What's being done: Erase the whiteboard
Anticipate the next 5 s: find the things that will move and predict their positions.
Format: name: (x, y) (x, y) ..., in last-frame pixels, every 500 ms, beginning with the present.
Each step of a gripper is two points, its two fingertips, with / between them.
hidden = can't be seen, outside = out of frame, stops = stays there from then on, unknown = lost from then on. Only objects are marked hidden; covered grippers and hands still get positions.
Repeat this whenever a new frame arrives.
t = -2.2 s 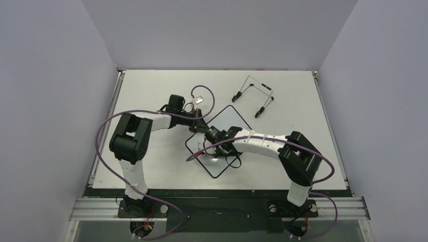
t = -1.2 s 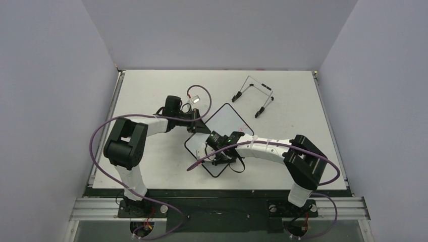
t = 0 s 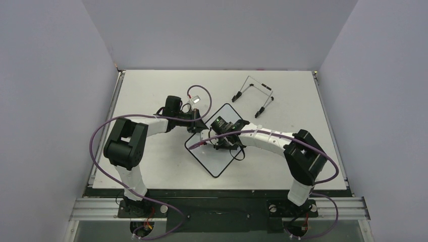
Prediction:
blue eraser: (226, 144) (226, 147) (225, 150) (225, 147) (226, 140) (223, 139) (228, 137) (233, 136) (237, 136) (235, 139) (235, 140)
robot's right gripper: (231, 146)/(231, 141) (228, 152)/(228, 148) (232, 149)/(232, 145) (228, 145)/(228, 140) (231, 155)/(230, 151) (231, 139)/(231, 135) (230, 154)/(230, 149) (235, 141)/(235, 137) (234, 149)/(234, 144) (240, 143)/(240, 139) (237, 139)/(237, 134)

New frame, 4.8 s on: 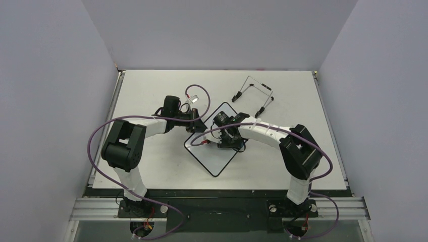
blue eraser: (231, 142) (240, 137) (238, 143) (245, 140) (240, 136) (247, 140) (242, 129) (243, 128) (244, 126) (248, 130) (244, 126)
robot's right gripper: (236, 146)/(236, 142) (244, 142)/(244, 138) (240, 142)/(240, 138) (245, 145)/(245, 141) (240, 136)/(241, 132) (245, 145)/(246, 141) (241, 131)/(242, 127) (247, 142)/(247, 138) (244, 129)/(245, 126) (246, 140)/(247, 136) (244, 124)/(245, 120)

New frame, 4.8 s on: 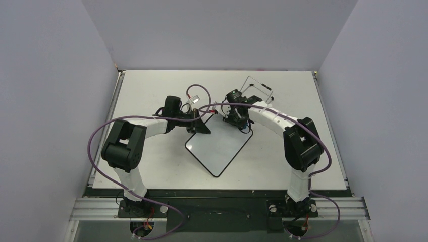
blue eraser: (241, 124) (251, 130) (244, 124) (253, 128) (254, 131) (238, 127) (221, 150) (228, 131) (218, 143) (227, 134) (240, 136)
robot's right gripper: (239, 126)/(241, 122) (250, 133)/(251, 130) (243, 128)/(245, 124) (253, 130)/(254, 127) (255, 135)/(256, 131) (238, 126)/(239, 123) (216, 158)/(215, 154) (230, 128)/(232, 124) (209, 152)/(210, 148) (223, 138)/(224, 134) (241, 136)/(242, 133)

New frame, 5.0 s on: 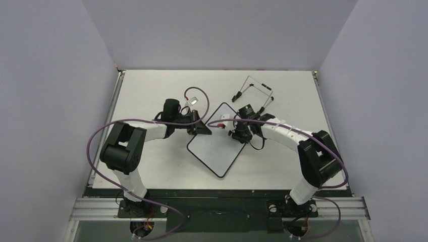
black-framed whiteboard: (220, 139) (225, 130) (224, 130) (225, 135) (218, 136) (211, 137) (208, 142) (213, 148) (218, 157) stops
blue eraser: (241, 136) (222, 152) (240, 125) (234, 112) (260, 117) (280, 131) (284, 148) stops
robot's left gripper: (211, 132)/(212, 132) (214, 125)/(214, 124) (213, 123)/(213, 123) (217, 127)/(218, 127) (211, 128)/(211, 128) (199, 124)/(200, 124) (201, 135)/(202, 136) (211, 144)/(211, 146) (215, 148)/(215, 149) stops
robot's right gripper: (240, 139)/(241, 135) (216, 155)/(215, 150) (246, 122)/(248, 118) (222, 116)/(223, 112) (259, 114)/(262, 110) (280, 151)/(283, 148) (283, 145)/(292, 135) (254, 136)/(257, 114) (247, 148)/(247, 132) (244, 153)/(243, 144) (244, 153)/(244, 152)

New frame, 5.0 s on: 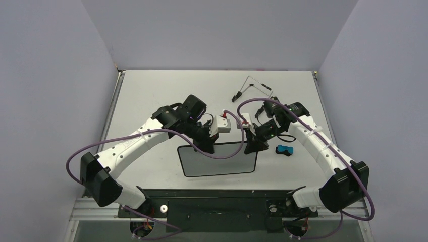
black-framed whiteboard: (217, 159) (223, 152) (241, 127) (259, 110) (263, 91) (265, 63) (261, 77) (259, 77) (258, 75) (260, 80) (261, 85)
robot's left gripper: (214, 151)/(214, 152) (218, 138)/(219, 145) (192, 108)/(198, 115) (181, 120)/(187, 126) (179, 123)/(186, 129) (178, 125)/(185, 131) (178, 128)/(184, 133) stops
robot's right gripper: (244, 153)/(244, 152) (247, 148)/(247, 146) (263, 128)/(263, 128) (275, 110)/(276, 109) (279, 86)/(280, 86) (279, 57)/(281, 57) (274, 73)/(275, 73) (275, 76)/(276, 76) (274, 73)/(275, 74) (279, 82)/(280, 82) (279, 91)/(279, 91)

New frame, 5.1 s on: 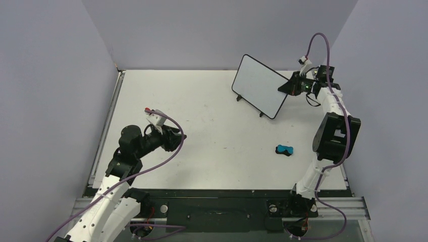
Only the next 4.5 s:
black-framed whiteboard: (261, 86) (265, 84) (266, 84) (271, 86) (276, 88) stops
robot's left gripper: (179, 130)/(186, 134) (180, 130)/(186, 135) (180, 130)/(186, 135) (180, 130)/(186, 134) (181, 130)/(187, 135) (176, 115)/(183, 118) (156, 109)/(166, 108) (150, 113)/(161, 112) (145, 115)/(157, 113) (142, 117)/(155, 115)
robot's right gripper: (279, 89)/(280, 89) (282, 84)/(283, 83) (284, 91)/(285, 91) (291, 97)/(294, 95) (290, 105)/(301, 101) (304, 98)/(320, 92) (320, 107)/(341, 102) (325, 117)/(347, 116) (316, 115)/(338, 118) (303, 110)/(326, 111)

